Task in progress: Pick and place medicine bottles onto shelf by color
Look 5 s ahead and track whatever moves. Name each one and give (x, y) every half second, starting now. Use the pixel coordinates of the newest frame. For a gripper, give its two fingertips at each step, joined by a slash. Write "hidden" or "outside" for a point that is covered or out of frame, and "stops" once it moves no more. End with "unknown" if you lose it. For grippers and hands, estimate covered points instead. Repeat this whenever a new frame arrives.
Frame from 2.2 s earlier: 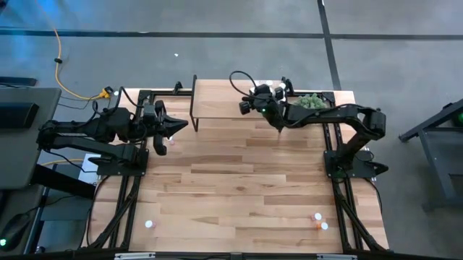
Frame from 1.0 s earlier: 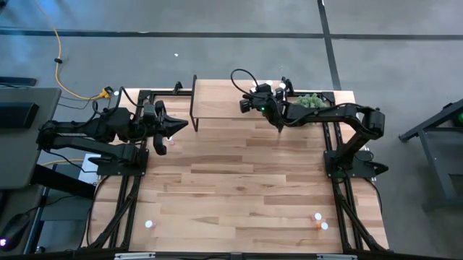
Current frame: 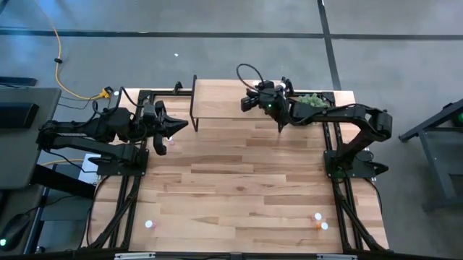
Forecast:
robot's right gripper: (247, 90)/(254, 87) (243, 116)/(245, 108) (257, 136)/(257, 128) (259, 140)/(258, 132) (261, 149)/(260, 142) (298, 202)/(303, 197) (324, 228)/(331, 225) (321, 230)/(328, 226) (321, 229)/(328, 225) (323, 230)/(327, 227) (311, 238)/(313, 235)

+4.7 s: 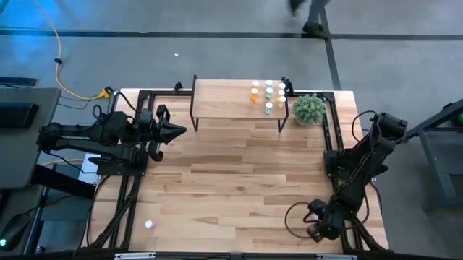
orange medicine bottle: hidden (279, 187) (268, 175) (255, 160) (247, 151) (245, 151) (243, 152) (241, 148) (233, 135) (234, 134) (234, 132)
robot's left gripper: (186, 129)/(186, 129) (186, 122)/(186, 124) (218, 135)/(217, 149) (243, 147)/(241, 162) (245, 145)/(244, 159) (244, 147)/(244, 158) (244, 150)/(244, 156) (244, 149)/(244, 154) (234, 136)/(234, 141) (237, 135)/(236, 139) (238, 132)/(238, 135)
robot's right gripper: (323, 236)/(327, 233) (291, 207)/(292, 203) (267, 159)/(269, 154) (255, 153)/(256, 148) (250, 156)/(251, 151) (248, 155)/(248, 150) (248, 155)/(248, 150) (249, 157)/(250, 148) (263, 154)/(266, 145) (248, 139)/(249, 132) (238, 128)/(240, 122)

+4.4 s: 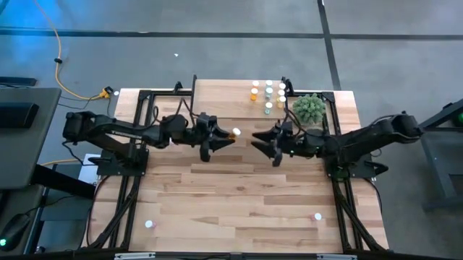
orange medicine bottle: (234, 134) (234, 132) (235, 130) (235, 128) (235, 126) (235, 124) (235, 124) (237, 124) (244, 121) (248, 120) hidden
robot's left gripper: (236, 136)/(235, 140) (238, 132)/(238, 135) (238, 132)/(238, 135) (237, 130)/(238, 133) (237, 129)/(238, 133) (237, 127)/(237, 130) (237, 126)/(237, 129) (237, 123)/(237, 129) (234, 120)/(232, 129) (212, 101)/(209, 113) (207, 96)/(205, 108)
robot's right gripper: (251, 143)/(252, 136) (239, 128)/(241, 122) (238, 128)/(239, 122) (233, 130)/(235, 124) (225, 129)/(229, 121) (227, 122)/(230, 118) (229, 121)/(230, 118) (229, 121)/(231, 118) (239, 113)/(241, 109) (245, 107)/(249, 104) (247, 101)/(252, 99)

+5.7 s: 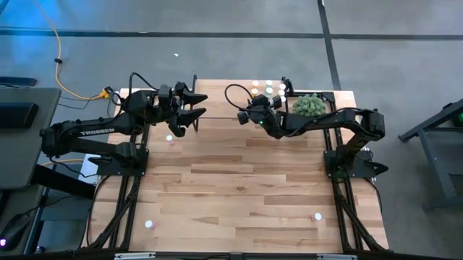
robot's left gripper: (207, 97)/(206, 108) (207, 97)/(206, 108) (207, 97)/(206, 108) (207, 97)/(206, 108) (207, 97)/(206, 109) (208, 98)/(207, 110) (207, 103)/(205, 115) (193, 111)/(191, 124) (192, 113)/(193, 124) (155, 138)/(164, 145) (164, 134)/(173, 140)
robot's right gripper: (248, 99)/(253, 97) (247, 100)/(252, 98) (246, 101)/(250, 99) (245, 102)/(251, 99) (242, 103)/(252, 99) (242, 98)/(251, 94) (239, 96)/(246, 90) (245, 123)/(247, 113) (244, 127)/(246, 116) stops

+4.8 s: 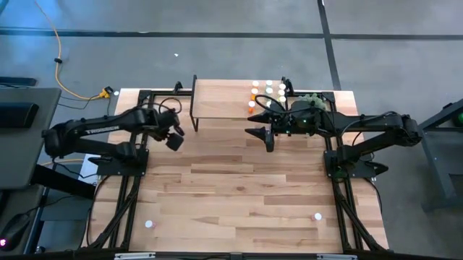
robot's left gripper: (165, 135)/(174, 141) (165, 135)/(173, 142) (168, 136)/(174, 141) (169, 138)/(173, 141) (167, 136)/(170, 140) (192, 106)/(195, 112) (201, 88)/(204, 93) (198, 82)/(200, 87) (200, 83)/(202, 87) (200, 80)/(204, 89) (211, 71)/(217, 79)

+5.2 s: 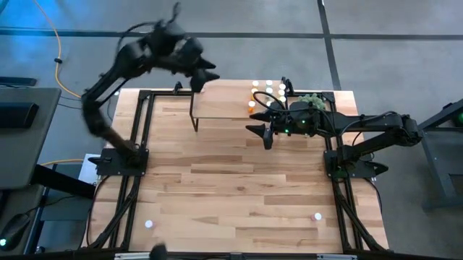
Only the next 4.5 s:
robot's left gripper: (215, 68)/(219, 77) (194, 111)/(192, 121) (190, 116)/(189, 126) stops
robot's right gripper: (246, 126)/(249, 117) (246, 127)/(249, 118) (245, 127)/(248, 118) (256, 157)/(257, 149) (308, 212)/(319, 208) (313, 217)/(324, 215) stops

